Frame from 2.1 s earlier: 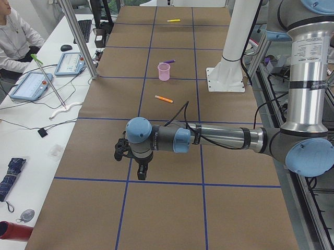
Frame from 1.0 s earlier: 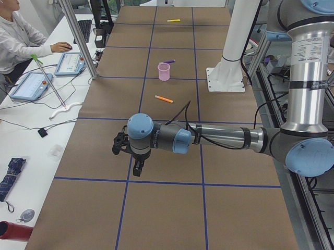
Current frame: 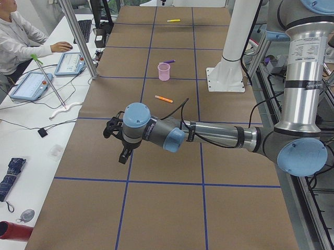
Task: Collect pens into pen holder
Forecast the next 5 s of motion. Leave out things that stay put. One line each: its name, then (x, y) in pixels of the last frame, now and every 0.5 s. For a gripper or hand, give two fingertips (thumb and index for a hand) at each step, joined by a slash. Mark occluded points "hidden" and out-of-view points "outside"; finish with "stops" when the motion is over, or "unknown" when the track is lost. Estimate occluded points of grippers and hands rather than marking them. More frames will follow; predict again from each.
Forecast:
yellow pen: (174, 21) (174, 21) (174, 21) (174, 21) (174, 21) (173, 21) (172, 21) (170, 22) (161, 28) (152, 34) (155, 44)
robot's right gripper: (164, 6)/(162, 2) (166, 13)/(164, 9) (170, 18)/(169, 14) (171, 22)/(170, 18) (171, 22)/(171, 19) (172, 23)/(171, 20) (171, 22)/(171, 21) (168, 22)/(168, 21) (157, 20)/(156, 20) (147, 31)/(147, 31) (151, 46)/(150, 46)

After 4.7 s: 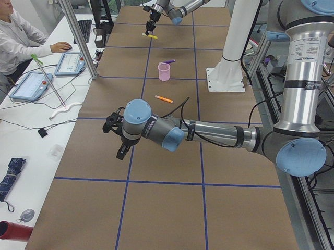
yellow pen: (150, 36) (157, 48) (163, 59) (160, 60) (159, 61) (161, 66) (163, 70) stops
person's hand: (67, 51)/(72, 48) (67, 51)/(72, 48) (67, 51)/(72, 48) (67, 51)/(72, 48) (67, 51)/(72, 48) (67, 51)/(72, 48) (67, 51)/(72, 48) (67, 51)/(72, 48) (66, 50)/(70, 47) (49, 36)/(52, 32) (32, 21)/(34, 18)
robot's left gripper: (122, 156)/(132, 140) (122, 156)/(132, 140) (122, 156)/(132, 140) (122, 156)/(132, 140) (122, 157)/(132, 141) (122, 157)/(132, 141) (122, 157)/(132, 141) (121, 155)/(132, 140) (131, 151)/(140, 137) (141, 154)/(149, 141) (150, 149)/(157, 138)
robot's right gripper: (147, 36)/(146, 35) (154, 51)/(153, 50) (160, 57)/(159, 56) (158, 57)/(157, 56) (155, 59)/(154, 58) (155, 61)/(154, 60) (160, 63)/(156, 57) (153, 56)/(150, 50) (147, 45)/(146, 40) (144, 28)/(143, 23) (146, 21)/(144, 17)

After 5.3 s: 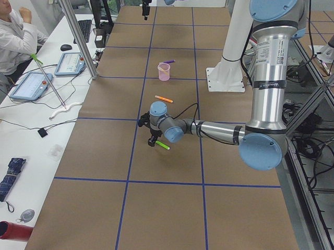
green pen: (161, 144) (161, 144) (161, 144) (161, 144) (161, 144) (161, 144) (162, 144) (162, 144) (162, 144) (160, 136) (156, 126)
person's hand: (20, 12)/(21, 8) (13, 16)/(12, 13) (8, 19)/(5, 16) stops
robot's left gripper: (152, 146)/(159, 137) (155, 142)/(158, 139) (155, 142)/(157, 139) (155, 142)/(157, 139) (155, 142)/(158, 139) (155, 143)/(158, 139) (156, 142)/(157, 140) (156, 142)/(157, 140) (156, 143)/(158, 140) (156, 142)/(157, 140) (152, 127)/(154, 125)

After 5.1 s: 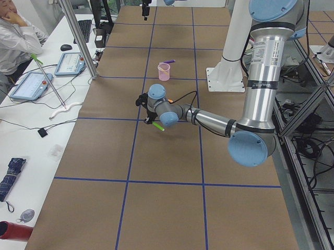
green pen: (156, 125) (153, 92) (151, 62) (154, 61) (157, 59) (160, 61) (162, 67) (163, 71) (163, 71) hidden hidden
robot's left gripper: (151, 122)/(152, 121) (141, 84)/(143, 83) (148, 59)/(150, 58) (152, 51)/(154, 50) (153, 54)/(155, 53) (157, 57)/(159, 55) (156, 58)/(163, 54) (153, 58)/(163, 52) (150, 66)/(158, 58) (153, 80)/(158, 71) (157, 93)/(160, 84)

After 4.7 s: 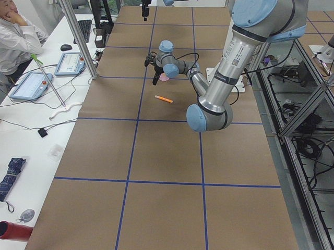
orange pen: (164, 99) (164, 99) (164, 99) (164, 99) (164, 99) (164, 99) (163, 93) (161, 85) (159, 75) (157, 62) (158, 58)
person's hand: (7, 19)/(4, 17) (7, 19)/(4, 17) (7, 19)/(4, 17) (7, 19)/(4, 17) (7, 19)/(4, 16) (7, 19)/(4, 16) (9, 17)/(6, 14) (11, 16)/(8, 10) (12, 14)/(10, 8) (13, 13)/(12, 8) (13, 13)/(14, 7)
robot's left gripper: (155, 85)/(159, 76) (157, 94)/(160, 85) (157, 98)/(160, 90) (157, 98)/(159, 92) (158, 98)/(159, 94) (159, 100)/(160, 96) (160, 99)/(161, 96) (160, 92)/(161, 90) (154, 73)/(155, 72) (154, 57)/(156, 55) (157, 51)/(159, 50)

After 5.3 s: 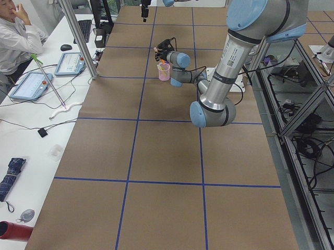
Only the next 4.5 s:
orange pen: (159, 56) (161, 60) (163, 65) (164, 68) (164, 68) (164, 68) hidden hidden hidden (164, 68)
person's hand: (13, 12)/(15, 7) (12, 14)/(13, 9) (11, 16)/(11, 12) (10, 17)/(10, 14) (10, 18)/(9, 15) (11, 17)/(10, 14) (15, 14)/(15, 10) (17, 14)/(17, 10) (18, 14)/(19, 11) (20, 15)/(20, 11)
robot's left gripper: (156, 53)/(158, 52) (154, 57)/(158, 54) (152, 58)/(161, 52) (152, 52)/(161, 46) (143, 61)/(152, 53) (136, 81)/(144, 73) (139, 84)/(147, 75) (139, 83)/(148, 74) stops
robot's right gripper: (145, 22)/(143, 18) (145, 23)/(143, 18) (145, 22)/(143, 18) (145, 22)/(143, 18) (146, 27)/(145, 23) (152, 38)/(151, 34) (160, 51)/(156, 46) (162, 60)/(158, 55) (165, 63)/(162, 58) (165, 64)/(163, 61)

